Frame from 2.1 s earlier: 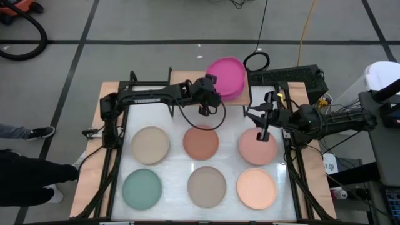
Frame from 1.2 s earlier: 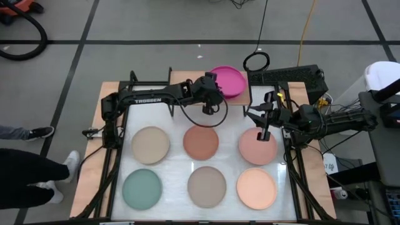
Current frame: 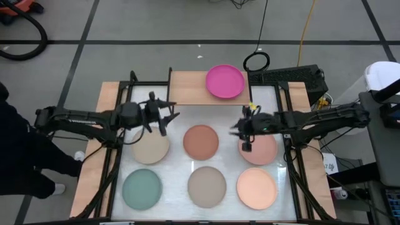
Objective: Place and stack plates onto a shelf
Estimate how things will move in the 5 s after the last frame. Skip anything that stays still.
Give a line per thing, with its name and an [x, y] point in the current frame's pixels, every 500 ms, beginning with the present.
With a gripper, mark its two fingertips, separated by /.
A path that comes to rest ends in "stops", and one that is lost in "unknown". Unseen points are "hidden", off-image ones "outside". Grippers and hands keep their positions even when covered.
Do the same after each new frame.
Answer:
light pink plate: [258, 146] [258, 146] [259, 145] [249, 137] [240, 132] [230, 92] [227, 77] [224, 79] stops
robot's left gripper: [177, 104]/[180, 113] [177, 109]/[180, 118] [177, 112]/[180, 122] [178, 115]/[180, 125] [178, 115]/[180, 125] [178, 113]/[180, 123] [177, 110]/[180, 120] [177, 111]/[180, 120] [177, 110]/[180, 120] [161, 128]/[164, 136] [155, 145]/[160, 153]
robot's right gripper: [229, 134]/[229, 130] [237, 152]/[237, 149] [240, 153]/[241, 150] [242, 153]/[243, 152] [238, 150]/[239, 150] [234, 110]/[234, 110] [221, 94]/[221, 94] [220, 95]/[221, 95] [221, 95]/[223, 90] [220, 108]/[221, 103] [219, 116]/[220, 111]

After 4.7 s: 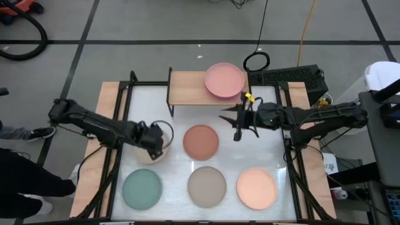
beige plate: [150, 145] [150, 145] [149, 144] [149, 142] [161, 130] [193, 99] [216, 79] [222, 78] [224, 80] stops
robot's left gripper: [154, 137]/[159, 145] [157, 149]/[161, 157] [158, 152]/[163, 159] [157, 154]/[159, 157] [164, 148]/[164, 149] [192, 114]/[192, 115] [209, 91]/[209, 92] [212, 88]/[211, 90] [216, 85]/[214, 93] [193, 75]/[195, 88] [167, 86]/[168, 93]
robot's right gripper: [219, 115]/[220, 110] [219, 116]/[220, 111] [219, 115]/[220, 111] [219, 115]/[220, 111] [219, 115]/[220, 111] [231, 108]/[233, 103] [249, 105]/[250, 100] [247, 106]/[248, 101] [245, 103]/[247, 98] [243, 105]/[244, 100] [229, 107]/[231, 102]

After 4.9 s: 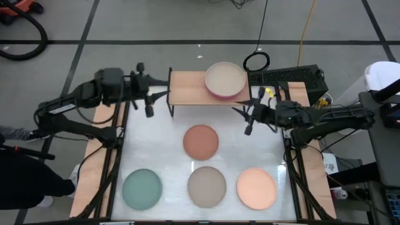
terracotta plate: [201, 142] [201, 142] [201, 142] [201, 142] [201, 142] [201, 142] [201, 143] [200, 137] [196, 127] [184, 91] [187, 88]
robot's left gripper: [169, 82]/[170, 90] [170, 101]/[171, 106] [170, 102]/[172, 107] [170, 102]/[172, 107] [171, 105]/[172, 110] [172, 107]/[173, 112] [171, 105]/[172, 111] [171, 105]/[172, 111] [166, 101]/[168, 106] stops
robot's right gripper: [232, 106]/[234, 102] [214, 108]/[215, 103] [212, 109]/[212, 105] [215, 101]/[216, 97] [216, 137]/[215, 133] [220, 149]/[218, 145] [218, 152]/[217, 149] [216, 152]/[215, 151] [204, 143]/[204, 143] [190, 108]/[190, 108] [192, 105]/[192, 105]

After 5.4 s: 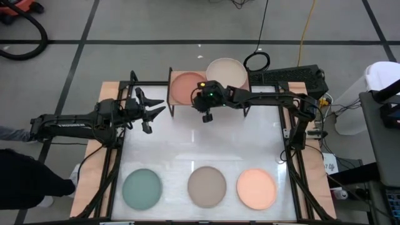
green plate: [142, 189] [142, 189] [143, 189] [147, 186] [155, 174] [174, 124] [190, 84] [189, 83] [189, 88] stops
robot's left gripper: [164, 100]/[166, 106] [171, 128]/[171, 134] [156, 165]/[154, 170] [152, 169]/[150, 174] [160, 159]/[160, 160] [176, 93]/[176, 93] [181, 70]/[181, 70] [178, 67]/[179, 68] [175, 62]/[178, 68] [174, 70]/[176, 77] [177, 102]/[177, 110]
robot's right gripper: [192, 107]/[191, 102] [201, 118]/[200, 111] [204, 128]/[202, 120] [204, 130]/[202, 123] [207, 123]/[206, 116] [221, 114]/[221, 106] [220, 116]/[220, 108] [220, 117]/[220, 109] [221, 117]/[220, 109] [222, 142]/[220, 136] [246, 172]/[244, 166]

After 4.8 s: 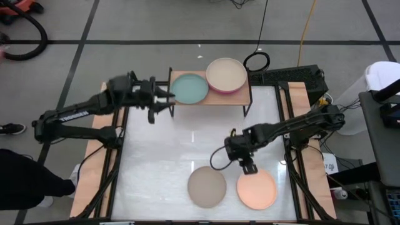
peach plate: [256, 188] [256, 188] [244, 174] [223, 146] [197, 102] [186, 83] [187, 85] stops
robot's left gripper: [175, 95]/[176, 103] [178, 103]/[178, 111] [178, 104]/[178, 112] [165, 95]/[166, 103] [140, 90]/[142, 99] [146, 94]/[148, 102] [146, 94]/[148, 102] [154, 101]/[155, 109] [181, 139]/[180, 147] [193, 160]/[193, 167] [194, 166]/[195, 173]
robot's right gripper: [240, 165]/[238, 160] [250, 171]/[249, 166] [249, 166]/[249, 166] [222, 127]/[222, 126] [205, 83]/[205, 82] [200, 68]/[200, 68] [203, 71]/[204, 70] [200, 74]/[203, 68] [209, 79]/[210, 71] [209, 85]/[210, 77] [209, 86]/[210, 79]

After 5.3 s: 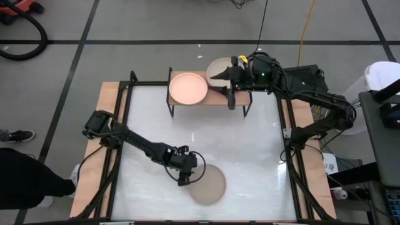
taupe plate: [207, 185] [191, 191] [187, 139] [187, 98] [187, 87] stops
robot's left gripper: [194, 166]/[194, 173] [194, 169]/[193, 170] [188, 125]/[188, 125] [173, 77]/[173, 77] [177, 72]/[177, 73] [173, 71]/[175, 72] [170, 63]/[173, 67] [182, 84]/[184, 89] [185, 92]/[187, 97] [180, 79]/[182, 84] [157, 80]/[159, 86]
robot's right gripper: [209, 87]/[210, 79] [209, 90]/[209, 82] [225, 81]/[226, 73] [233, 77]/[234, 68] [228, 85]/[229, 77] [228, 85]/[229, 76] [232, 86]/[233, 78] [240, 88]/[242, 79] [239, 89]/[241, 80] [246, 88]/[248, 79] [255, 99]/[257, 90]

